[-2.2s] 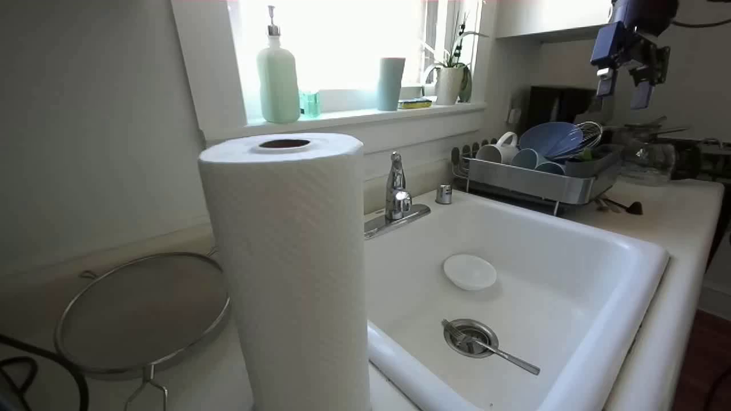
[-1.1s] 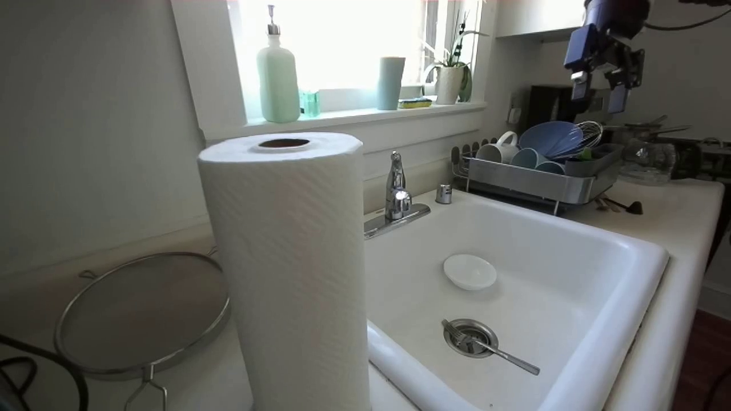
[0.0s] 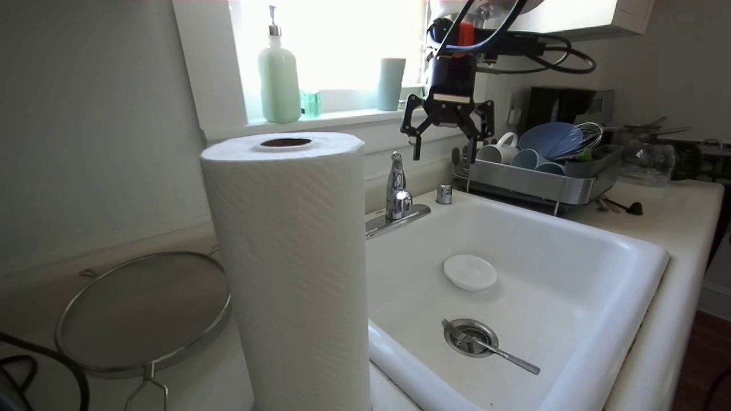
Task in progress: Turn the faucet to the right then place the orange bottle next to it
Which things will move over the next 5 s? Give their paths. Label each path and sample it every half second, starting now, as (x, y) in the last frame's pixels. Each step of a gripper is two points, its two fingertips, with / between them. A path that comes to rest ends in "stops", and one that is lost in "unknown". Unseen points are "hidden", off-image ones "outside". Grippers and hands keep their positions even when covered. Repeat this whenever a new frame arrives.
chrome faucet spout: (401, 202) (401, 202) (401, 202) (404, 202) (420, 199) (444, 193) (453, 188) (458, 183) (455, 176) stops
gripper: (470, 164)/(420, 161) (464, 163)/(415, 159) (447, 190)/(396, 187) (450, 201)/(398, 201) (481, 195)/(429, 202) (515, 182)/(468, 197) (527, 175)/(482, 193) (535, 167)/(493, 185) (531, 166)/(489, 176) (517, 169)/(476, 173) (502, 181)/(457, 188)

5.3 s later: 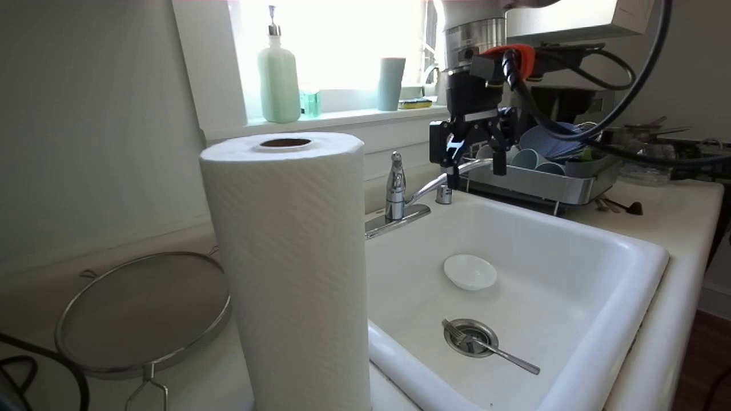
gripper: (499, 175)/(457, 188) (454, 156)/(415, 168) (401, 157)/(352, 158) (346, 172)/(289, 164) (339, 175)/(283, 166) (335, 179)/(279, 170) (311, 187)/(257, 175) (293, 199)/(240, 185) (274, 214)/(242, 206) (271, 217)/(256, 214) (304, 211)/(294, 212)

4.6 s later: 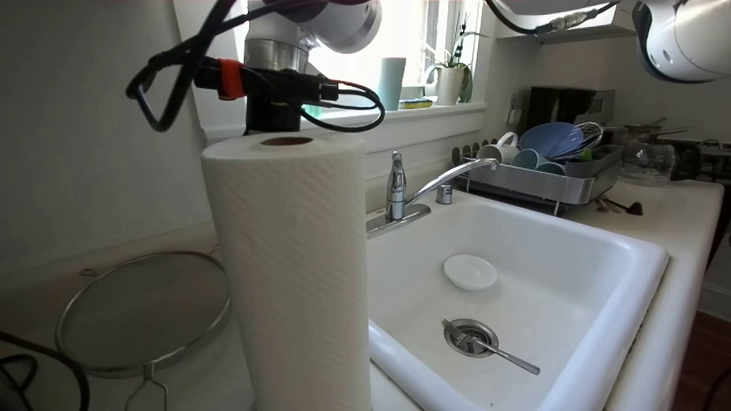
gripper: (276, 216)/(262, 214) (310, 207)/(300, 208) (346, 187)/(337, 190) (335, 173)/(328, 176) (334, 172)/(326, 175) (329, 166)/(321, 168) (336, 159)/(329, 161) (333, 159)/(326, 161) (333, 171)/(326, 173) (337, 178)/(330, 180) (337, 180)/(331, 181)

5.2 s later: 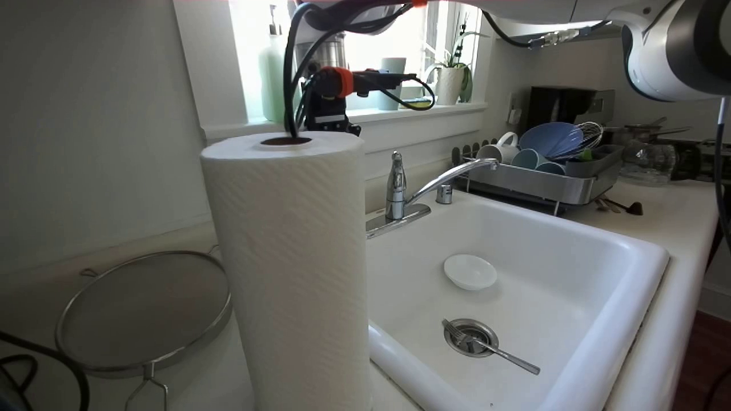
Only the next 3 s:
gripper: (337, 179)/(331, 181) (338, 179)/(331, 180) (342, 174)/(322, 179) (344, 164)/(304, 174) (345, 130)/(296, 144) (376, 89)/(327, 102) (400, 59)/(351, 67)

